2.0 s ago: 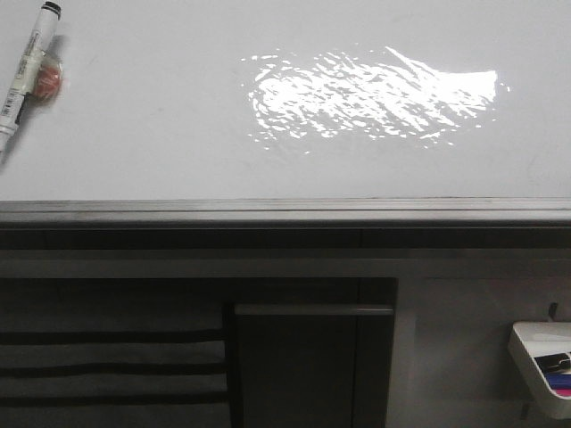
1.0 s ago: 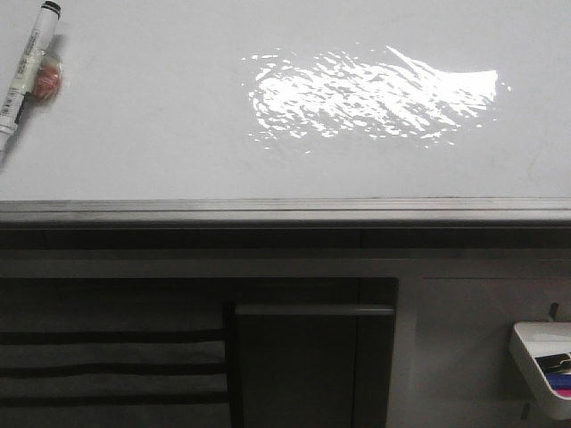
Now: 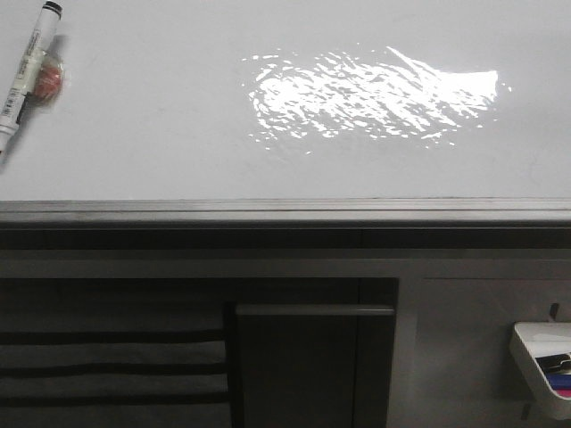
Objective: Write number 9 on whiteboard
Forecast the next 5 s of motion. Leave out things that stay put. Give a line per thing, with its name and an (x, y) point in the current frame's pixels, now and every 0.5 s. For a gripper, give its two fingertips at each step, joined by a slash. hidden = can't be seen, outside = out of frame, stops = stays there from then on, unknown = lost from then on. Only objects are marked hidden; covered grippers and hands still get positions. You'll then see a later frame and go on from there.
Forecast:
white marker with taped red magnet: (29, 78) (29, 78) (29, 78) (29, 78) (29, 78) (30, 77) (35, 77) (43, 31) (134, 25) (140, 28) (147, 32)
left gripper: outside outside outside outside (1, 112)/(0, 103) (31, 130)/(20, 92) (36, 128)/(37, 96) (32, 86)/(27, 53) (98, 92)/(109, 62) (100, 99)/(114, 68) (102, 106)/(119, 74)
right gripper: outside outside outside outside outside outside outside outside (466, 2)/(474, 5) (375, 6)/(389, 8) (285, 9)/(304, 10)

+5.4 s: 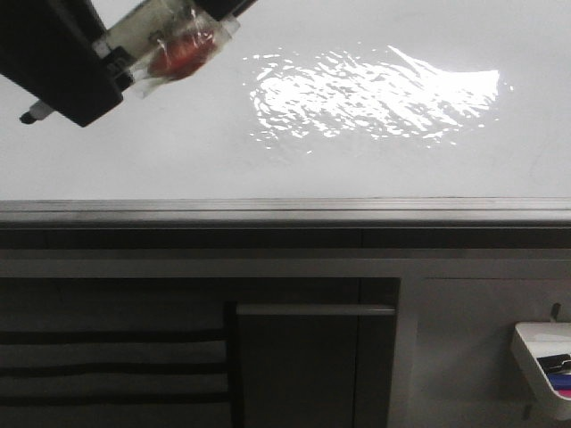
white marker with taped red magnet: (152, 35) (339, 3) (413, 38) (387, 52) (415, 64) (409, 55) (408, 29) (408, 27) (406, 25) (251, 21) (50, 41)
left gripper: (103, 111)/(123, 78) (36, 49)/(37, 16) outside outside outside (61, 43)/(68, 18) (234, 109)/(227, 58) (339, 108)/(341, 72) (359, 106)/(363, 73) (224, 79)/(228, 47) (31, 96)/(32, 56)
right gripper: (212, 12)/(236, 12) outside (443, 31)/(471, 39) (400, 39)/(427, 47) (431, 46)/(460, 55) (438, 30)/(469, 40) (464, 0)/(487, 4) (464, 0)/(487, 3) (463, 0)/(486, 1) outside outside

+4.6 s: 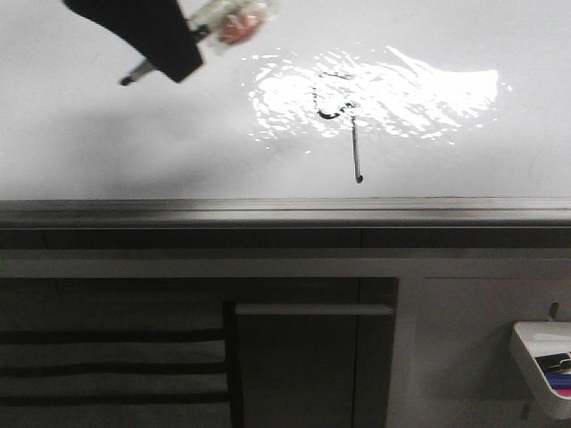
white marker with taped red magnet: (212, 20) (46, 45) (24, 70) (15, 80) stops
left gripper: (190, 72)/(194, 41) (29, 100)/(32, 57) (21, 116)/(31, 62) outside outside outside outside outside outside outside outside

